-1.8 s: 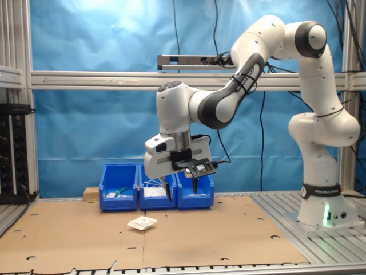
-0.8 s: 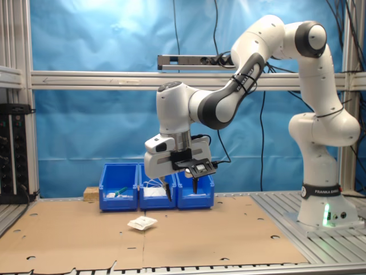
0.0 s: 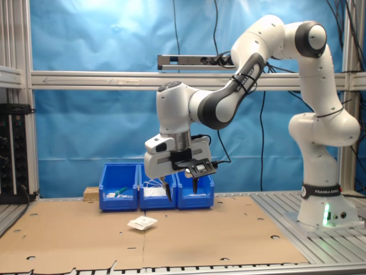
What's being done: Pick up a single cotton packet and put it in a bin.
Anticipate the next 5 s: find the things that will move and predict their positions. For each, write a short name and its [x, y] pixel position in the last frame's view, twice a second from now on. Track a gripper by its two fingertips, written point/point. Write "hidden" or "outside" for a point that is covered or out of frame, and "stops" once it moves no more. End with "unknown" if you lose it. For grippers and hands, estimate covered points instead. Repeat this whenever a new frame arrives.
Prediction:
gripper: [170, 200]/[194, 193] [170, 200]/[194, 193] [170, 200]/[194, 193] [170, 200]/[194, 193] [170, 200]/[194, 193] [169, 199]/[193, 192] [163, 196]/[186, 189] [153, 190]/[174, 184] [150, 189]/[169, 182] [146, 191]/[162, 183] [140, 196]/[155, 188]

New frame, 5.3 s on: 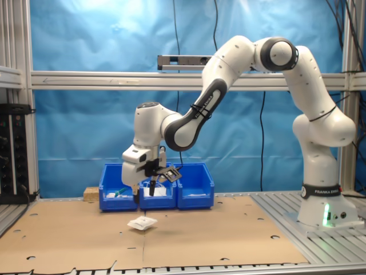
gripper: [137, 204]/[151, 195] [134, 215]/[147, 206] [132, 224]/[146, 215] [135, 227]/[148, 218] [135, 230]/[148, 221] stops

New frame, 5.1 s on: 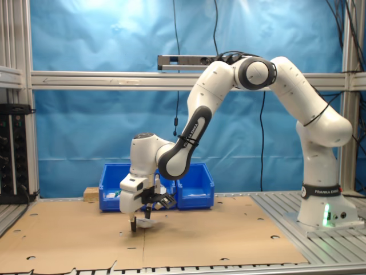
white cotton packet: [144, 222] [145, 219] [145, 217] [145, 215] [145, 215] [146, 211] [145, 194] [151, 167] [166, 152] [180, 147] [186, 145]
gripper: [134, 230]/[147, 221] [134, 230]/[147, 221] [139, 228]/[144, 224] [141, 226]/[142, 225] [141, 226]/[142, 225] [141, 225]/[143, 224] [140, 205]/[142, 204] [141, 175]/[143, 174] [165, 164]/[168, 163] [180, 158]/[183, 157] [187, 154]/[190, 153]

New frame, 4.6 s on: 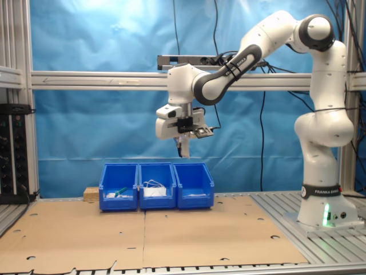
white cotton packet: [182, 146] [187, 145] [192, 143] [193, 144] [193, 145] [192, 145] [192, 155] [192, 194] stops
gripper: [181, 157]/[183, 156] [188, 154]/[191, 153] [191, 153]/[194, 153] [192, 153]/[194, 153] [191, 154]/[194, 153] [191, 154]/[194, 153] [191, 154]/[193, 153] [187, 154]/[196, 153] [183, 155]/[200, 152] stops

